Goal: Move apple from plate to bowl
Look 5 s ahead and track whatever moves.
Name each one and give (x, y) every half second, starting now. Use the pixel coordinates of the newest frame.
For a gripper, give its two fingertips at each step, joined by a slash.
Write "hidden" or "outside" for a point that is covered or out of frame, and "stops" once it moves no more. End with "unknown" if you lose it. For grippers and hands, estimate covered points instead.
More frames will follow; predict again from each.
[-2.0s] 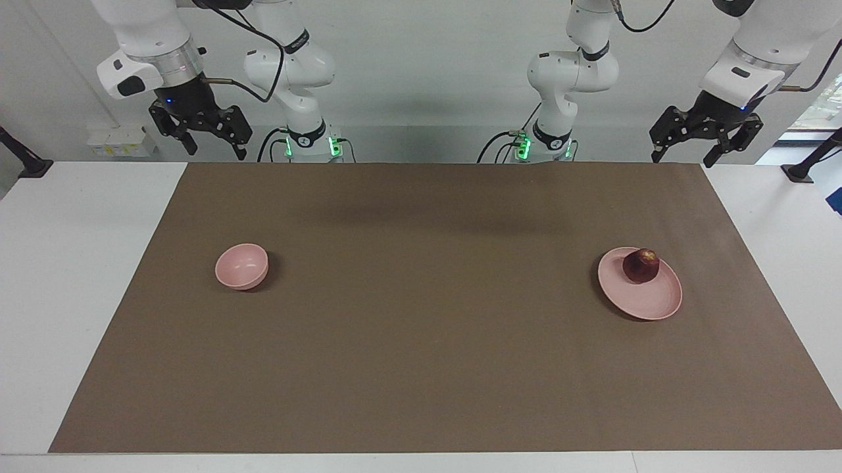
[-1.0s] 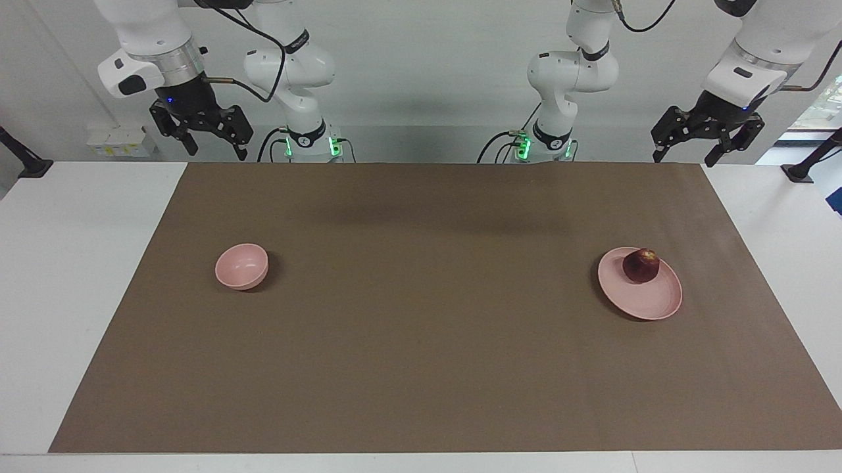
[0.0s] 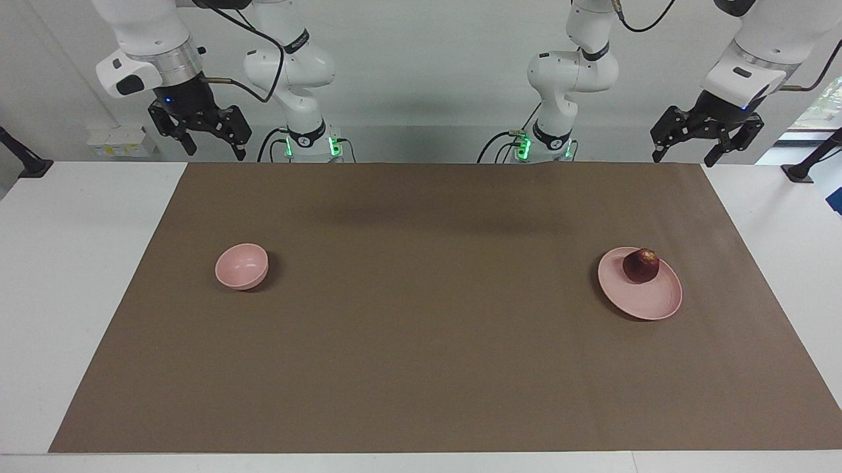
dark red apple: (641, 265) (641, 265) (641, 265) (641, 265) (641, 265) (641, 265) (641, 265) (641, 265) (643, 266) (651, 267) (618, 264)
robot's left gripper: (659, 159)/(707, 162) (661, 161)/(710, 164) (671, 182)/(717, 184) (676, 209)/(721, 214) (679, 224)/(721, 230) (662, 238)/(701, 245) (635, 258)/(673, 262) (628, 266)/(664, 270) (631, 268)/(657, 271) (642, 269)/(668, 272) (615, 262)/(639, 268)
robot's right gripper: (195, 152)/(240, 157) (194, 152)/(240, 157) (194, 152)/(240, 157) (194, 152)/(240, 157) (194, 152)/(240, 157) (194, 152)/(240, 157) (194, 152)/(240, 157) (194, 152)/(240, 157) (194, 152)/(240, 157) (197, 152)/(243, 156) (240, 169)/(282, 169)

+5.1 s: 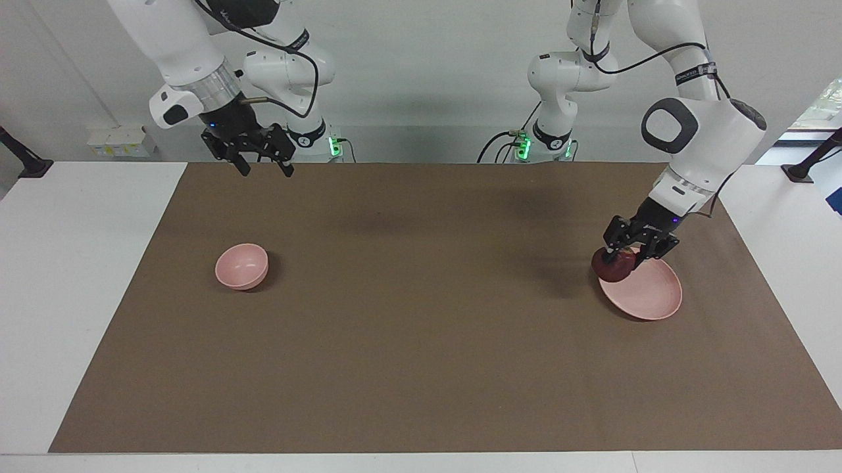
dark red apple: (612, 264) (541, 254) (486, 234) (451, 222) (441, 219) (439, 219) (439, 219) (438, 219) (436, 219) (413, 226) (360, 243)
robot's left gripper: (605, 262)/(629, 268) (540, 249)/(557, 261) (479, 224)/(492, 240) (445, 214)/(460, 231) (442, 212)/(456, 229) (437, 213)/(452, 230) (435, 214)/(450, 232) (432, 214)/(447, 230) (432, 209)/(452, 231) (440, 212)/(464, 236) (465, 234)/(498, 254)
robot's right gripper: (250, 173)/(290, 174) (312, 198)/(340, 206) (385, 224)/(397, 248) (407, 226)/(411, 255) (413, 219)/(418, 249) (422, 213)/(428, 243) (428, 210)/(434, 240) (433, 213)/(438, 237) (432, 213)/(438, 236) (410, 221)/(417, 242) (350, 244)/(363, 260)

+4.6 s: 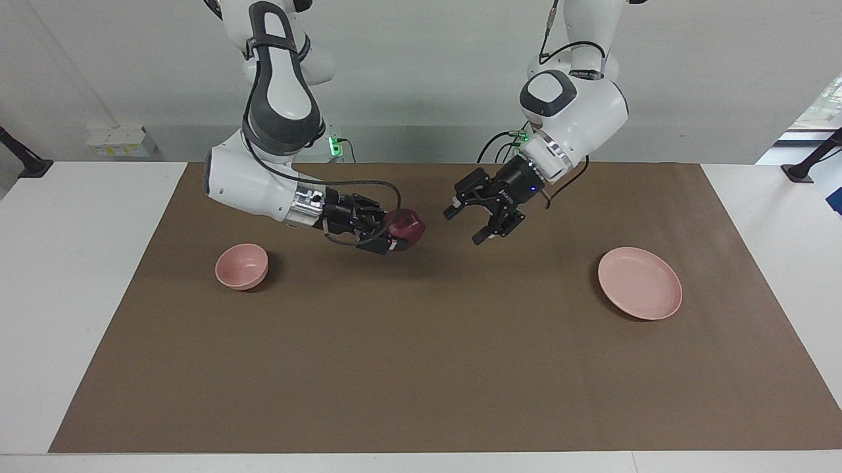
dark red apple: (404, 229) (343, 249) (289, 263) (259, 259) (236, 261) (238, 261) (238, 264) stops
robot's left gripper: (448, 218)/(474, 242) (476, 241)/(513, 257) (526, 257)/(567, 267) (549, 259)/(592, 266) (575, 245)/(621, 250) (612, 209)/(663, 211) (617, 176)/(669, 177) (618, 172)/(667, 173) (620, 172)/(669, 173) (637, 174)/(686, 173) (651, 175)/(698, 172)
robot's right gripper: (399, 224)/(406, 244) (328, 251)/(344, 264) (279, 262)/(304, 270) (248, 260)/(278, 262) (223, 262)/(254, 263) (225, 261)/(255, 261) (226, 264)/(255, 264) (222, 265)/(259, 264) (205, 251)/(247, 254) (188, 193)/(234, 199) (160, 142)/(208, 149)

